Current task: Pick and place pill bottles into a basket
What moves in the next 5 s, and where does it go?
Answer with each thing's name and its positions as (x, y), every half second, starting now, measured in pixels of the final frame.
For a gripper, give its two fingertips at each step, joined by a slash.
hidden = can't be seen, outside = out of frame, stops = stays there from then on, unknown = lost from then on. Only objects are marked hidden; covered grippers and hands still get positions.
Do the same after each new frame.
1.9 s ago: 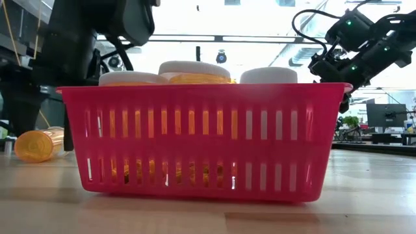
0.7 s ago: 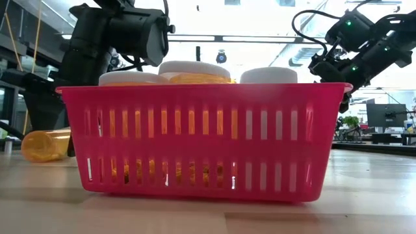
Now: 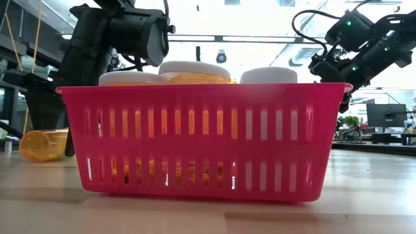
amber pill bottle with white cap: (49, 145) (56, 145) (72, 143) hidden hidden (148, 75) (162, 51) (170, 21) (166, 14) (160, 29) (161, 33)
robot's left gripper: (44, 146)/(75, 153) (56, 147)/(85, 153) (75, 145)/(101, 147) (100, 139)/(123, 136) (111, 131)/(123, 123) (148, 97)/(156, 79) (169, 69)/(174, 44) (178, 37)/(183, 4) (178, 31)/outside (171, 43)/(167, 7) (172, 47)/(167, 17)

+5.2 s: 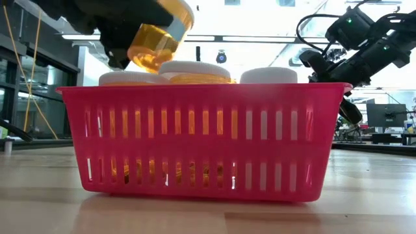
amber pill bottle with white cap: (161, 34) (163, 47) (166, 52) (170, 57) (171, 62) (171, 67) (170, 72) (170, 75) hidden hidden hidden
robot's left gripper: (174, 49)/(168, 19) (175, 64)/(170, 39) (181, 70)/(177, 46) (182, 69)/(177, 48) (182, 70)/(178, 49) (183, 83)/(180, 65) (183, 85)/(178, 67) (182, 90)/(176, 72) (186, 96)/(181, 74) (204, 29)/outside (216, 17)/(216, 14)
robot's right gripper: (294, 109)/(298, 114) (294, 109)/(298, 114) (294, 109)/(298, 114) (294, 109)/(298, 114) (294, 109)/(298, 114) (294, 109)/(298, 114) (291, 105)/(294, 110) (290, 104)/(294, 109) (290, 104)/(294, 109) (281, 87)/(284, 92) (280, 82)/(282, 86)

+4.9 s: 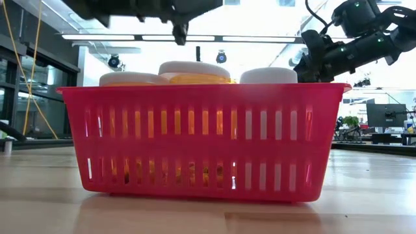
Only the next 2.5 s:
robot's left gripper: (218, 2)/outside (192, 21)/(192, 20) (117, 15)/(116, 14) (97, 32)/(96, 31) (97, 44)/(96, 42) (103, 49)/(102, 48)
robot's right gripper: (280, 82)/(282, 86) (279, 78)/(280, 83) (274, 57)/(275, 60) (290, 30)/(290, 30) (323, 42)/(323, 42) (328, 55)/(328, 55)

